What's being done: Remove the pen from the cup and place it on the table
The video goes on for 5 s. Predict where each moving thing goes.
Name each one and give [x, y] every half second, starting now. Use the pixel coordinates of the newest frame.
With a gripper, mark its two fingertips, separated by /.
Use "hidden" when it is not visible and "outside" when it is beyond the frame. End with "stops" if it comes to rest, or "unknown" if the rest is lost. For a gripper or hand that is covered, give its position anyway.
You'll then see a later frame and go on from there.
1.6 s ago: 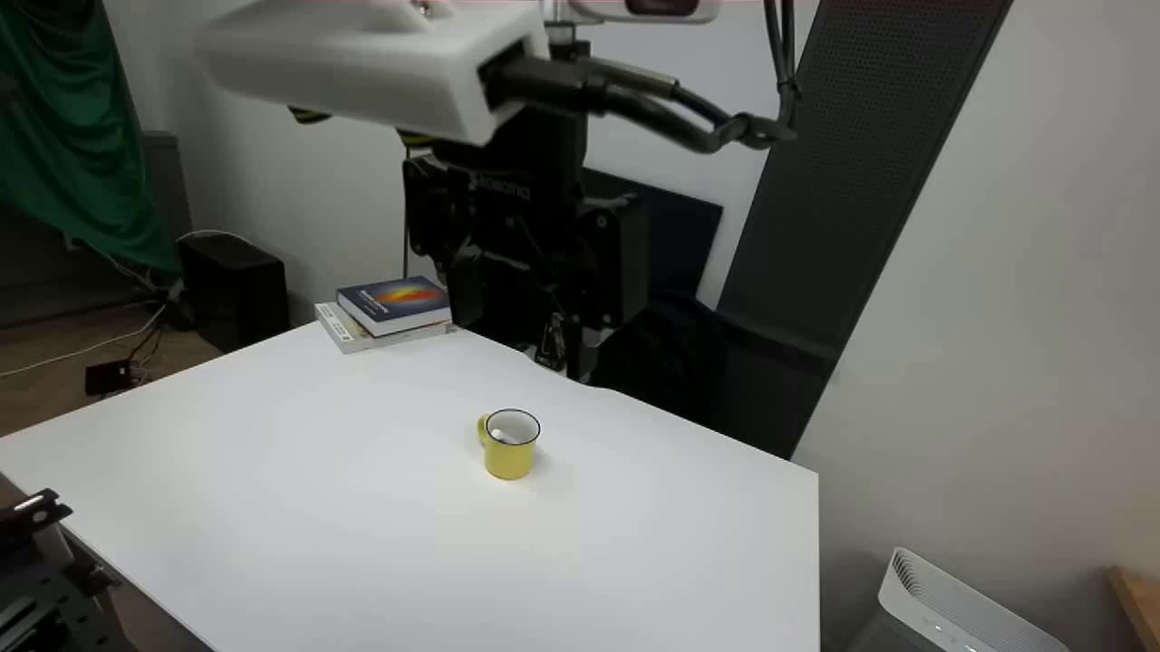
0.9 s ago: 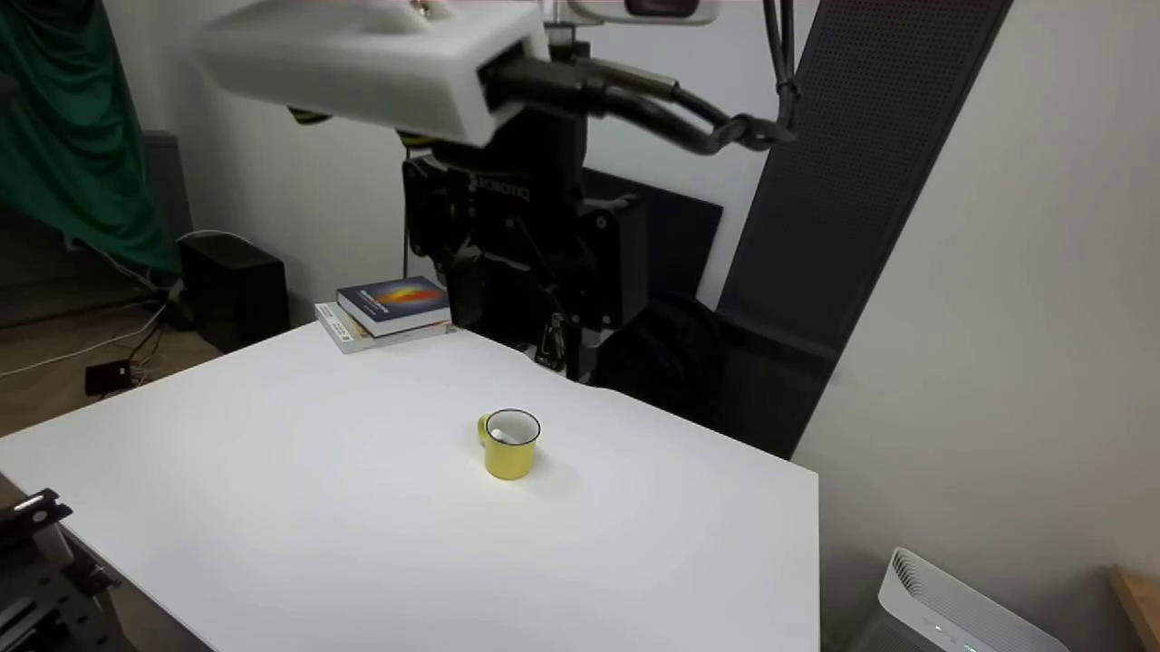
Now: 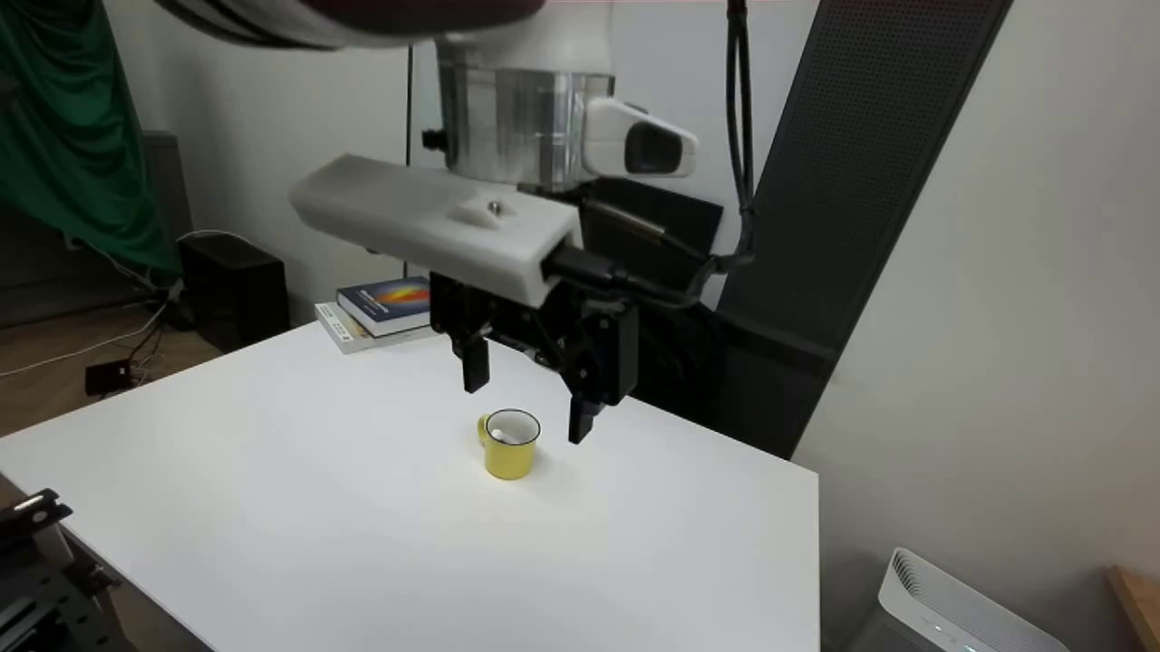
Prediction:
gripper: [580, 426]/[485, 383] [592, 445]/[512, 409] [575, 434]/[509, 403] [574, 421]/[514, 396] [567, 412]/[510, 389] [555, 404]/[498, 382] [554, 404]/[498, 382] [553, 406]/[497, 384] [548, 429]/[493, 408] [551, 426]/[499, 406] [542, 421]/[492, 406]

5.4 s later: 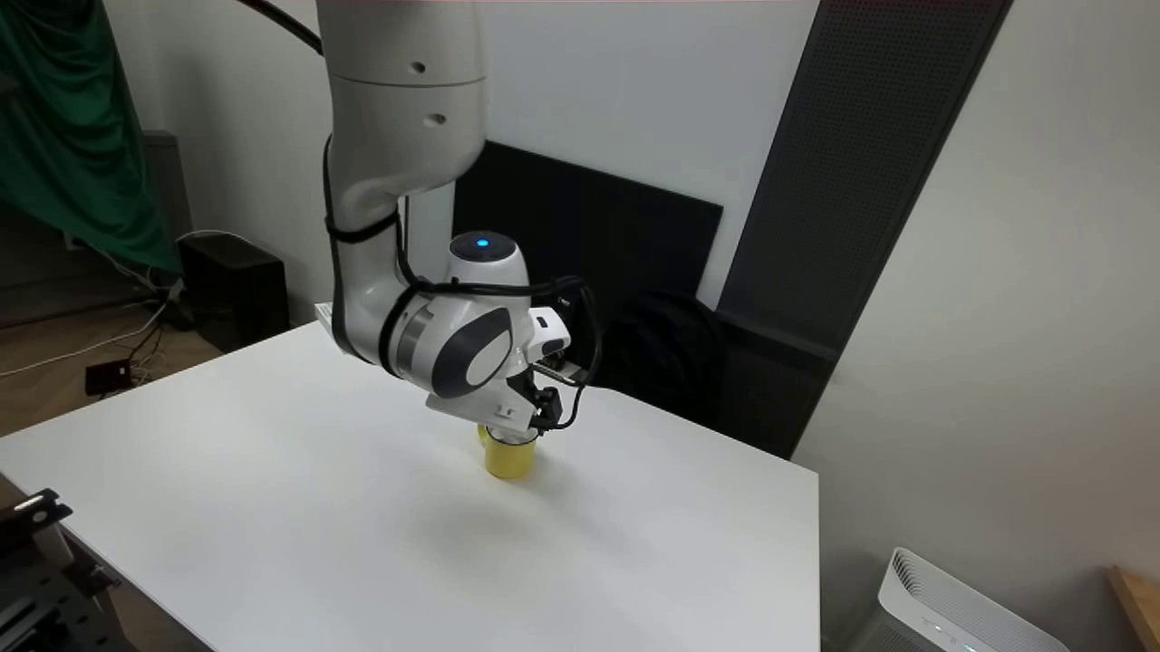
white marker pen with blue cap: hidden hidden hidden hidden hidden hidden [546, 417] [523, 405] [499, 393] [480, 393] [478, 438]
yellow mug: [509, 444] [509, 444] [509, 444] [509, 444] [509, 444] [524, 445] [542, 444] stops
gripper: [542, 428]/[492, 413] [543, 437]/[494, 423] [542, 434]/[494, 422] [538, 436]/[491, 424] [528, 440]/[506, 434] [526, 441]/[517, 438] [551, 411]/[542, 408] [559, 378]/[551, 374] [520, 367]/[512, 361] [484, 394]/[476, 387] [483, 451]/[478, 441]

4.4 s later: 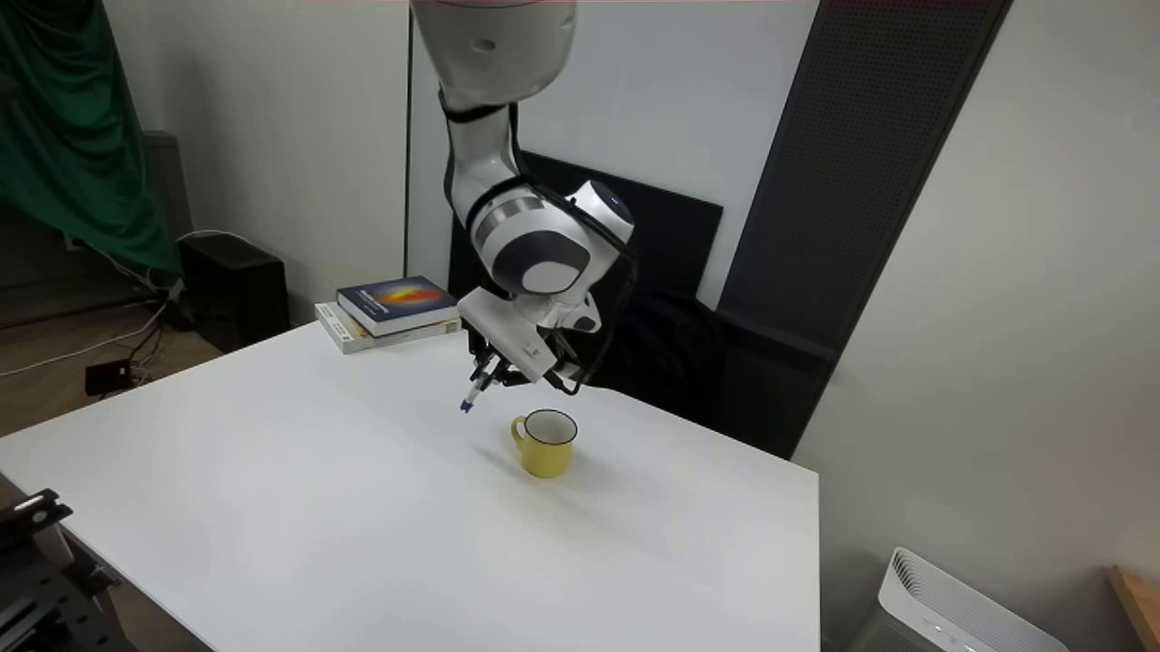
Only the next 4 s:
white marker pen with blue cap: [480, 384] [478, 429] [476, 474] [476, 513] [481, 525] [485, 536] stops
gripper: [486, 386]/[478, 379] [479, 438]/[474, 428] [485, 496]/[482, 483] [476, 526]/[475, 513] [477, 548]/[476, 534] [486, 565]/[483, 517] [513, 530]/[493, 471] [536, 449]/[492, 410] [555, 392]/[501, 371]

